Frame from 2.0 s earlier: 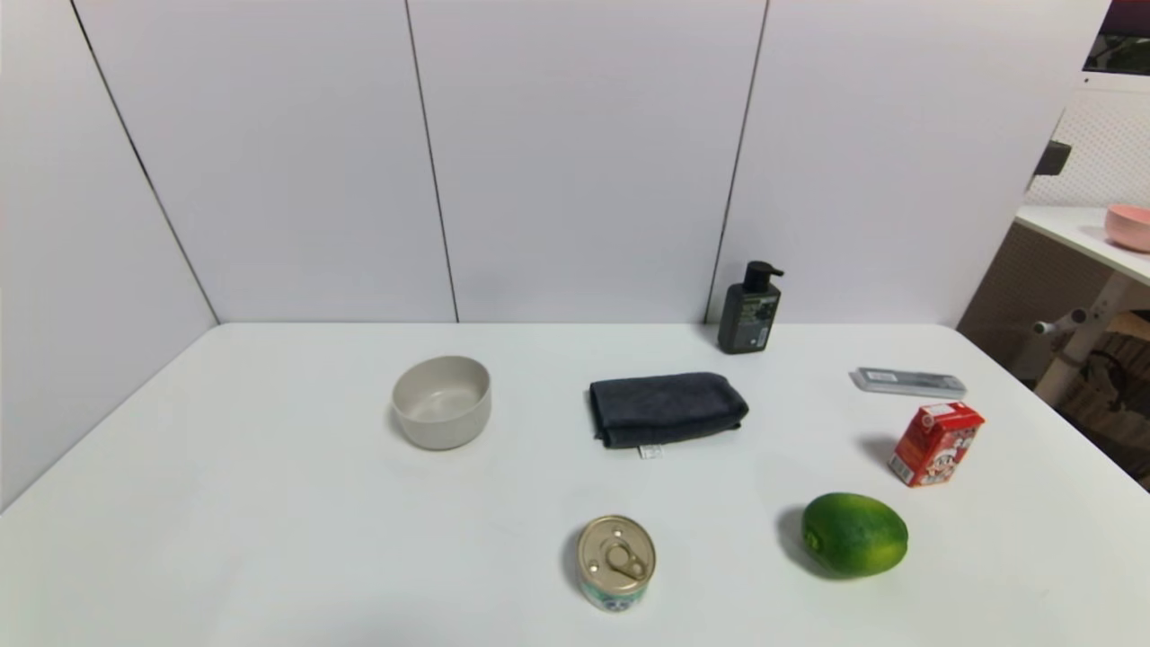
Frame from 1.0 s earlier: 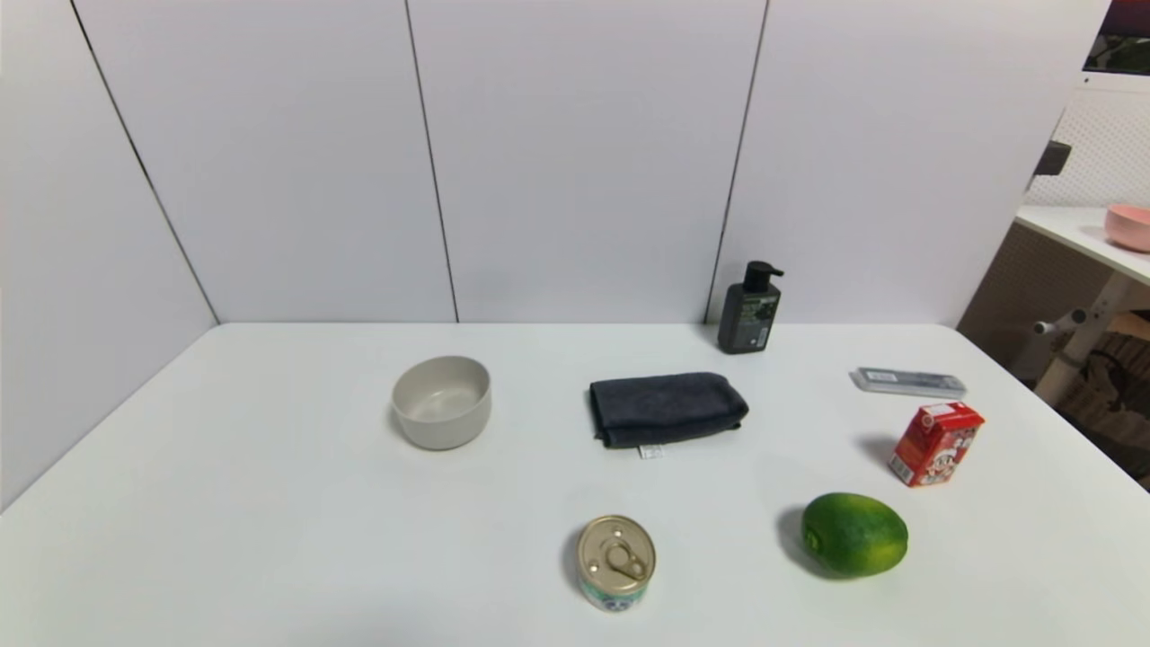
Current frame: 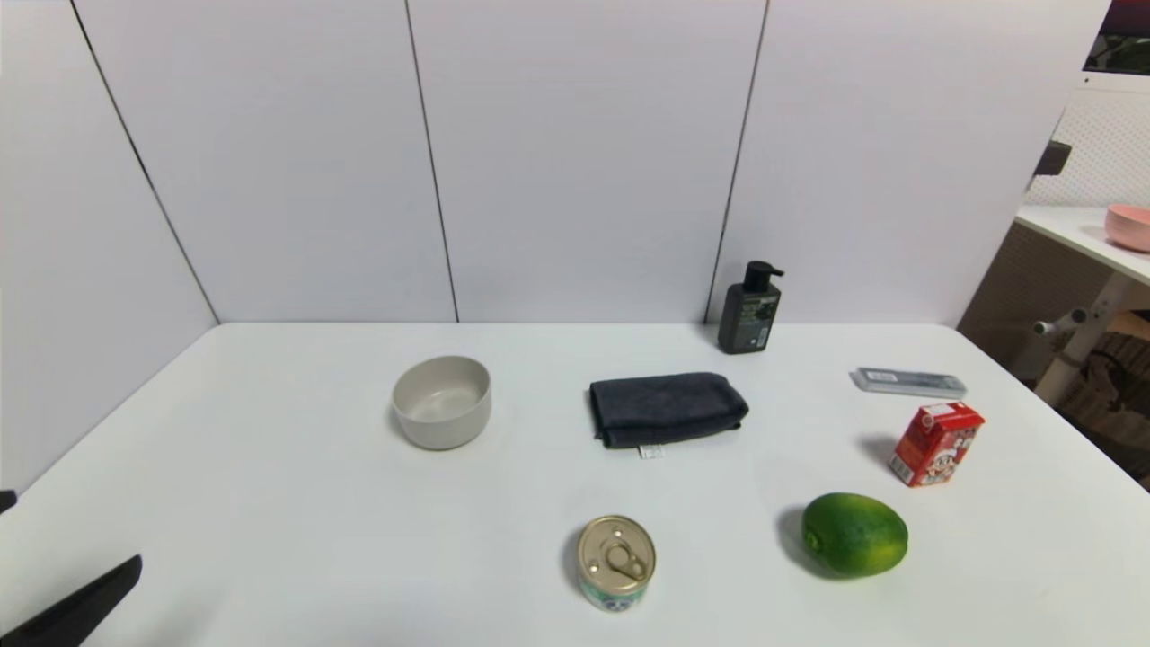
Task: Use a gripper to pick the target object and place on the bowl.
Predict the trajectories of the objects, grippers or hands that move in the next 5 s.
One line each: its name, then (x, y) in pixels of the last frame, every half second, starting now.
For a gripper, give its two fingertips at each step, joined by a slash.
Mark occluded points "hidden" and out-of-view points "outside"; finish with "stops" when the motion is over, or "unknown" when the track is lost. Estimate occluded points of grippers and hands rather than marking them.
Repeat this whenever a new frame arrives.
robot's left gripper: (18, 495)/(127, 568) (239, 387)/(320, 449) (413, 391)/(477, 467) (521, 428)/(582, 519) (565, 453)/(627, 554) (587, 470)/(648, 576) (599, 498)/(658, 609) (605, 507)/(663, 616) (605, 519)/(661, 626) (612, 512)/(668, 616) (618, 530)/(656, 600)

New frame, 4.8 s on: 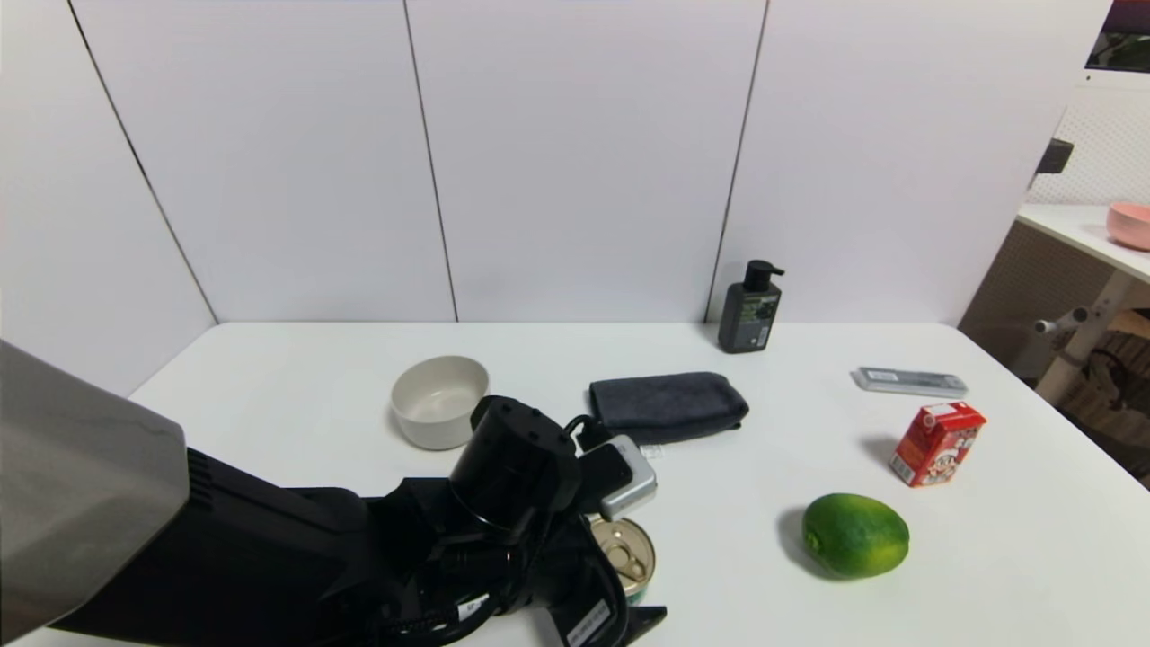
small green can with gold pull-tab lid: (615, 563) (630, 551) (631, 536) (564, 440) (476, 349) (458, 354) (441, 359) (440, 368) (445, 396) stops
robot's left gripper: (613, 515)/(666, 614) (621, 534)/(653, 593) (620, 520)/(654, 579) (553, 430)/(587, 473) (467, 345)/(502, 370) (427, 334)/(461, 354) (429, 354)/(463, 371) (431, 366)/(464, 382) (428, 370)/(470, 391) (423, 343)/(476, 369) (371, 275)/(440, 307)

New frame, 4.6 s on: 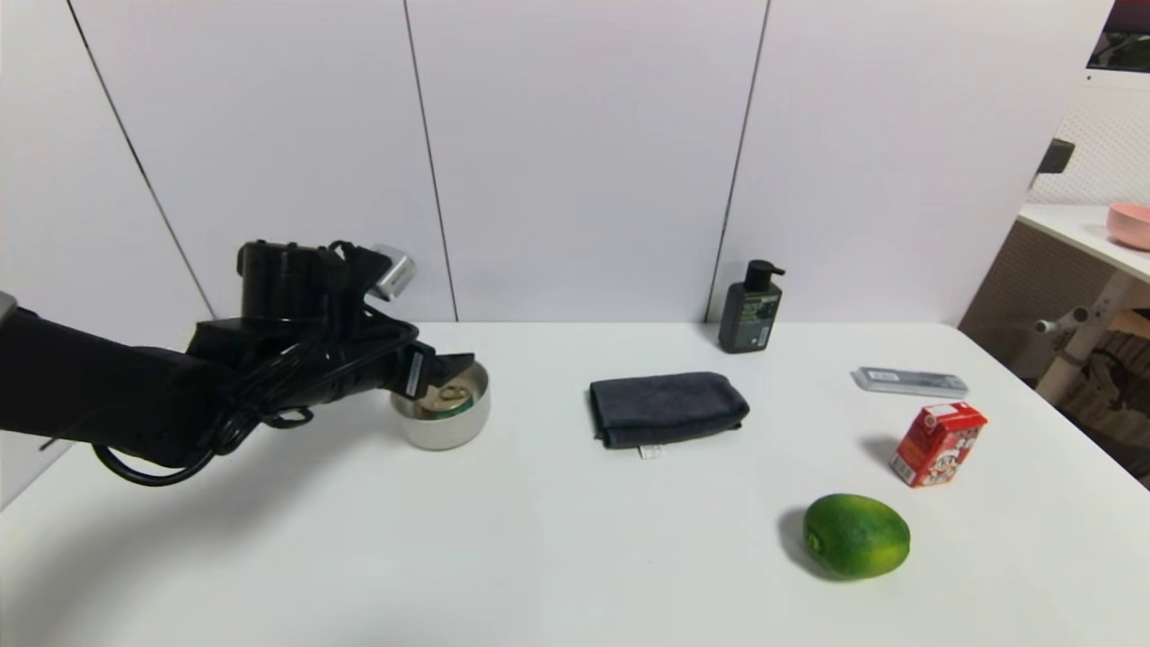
robot's left gripper: (418, 331)/(473, 358) (351, 271)/(424, 306) (200, 337)/(292, 393) (70, 444)/(172, 514) outside/(91, 564) outside outside outside stops

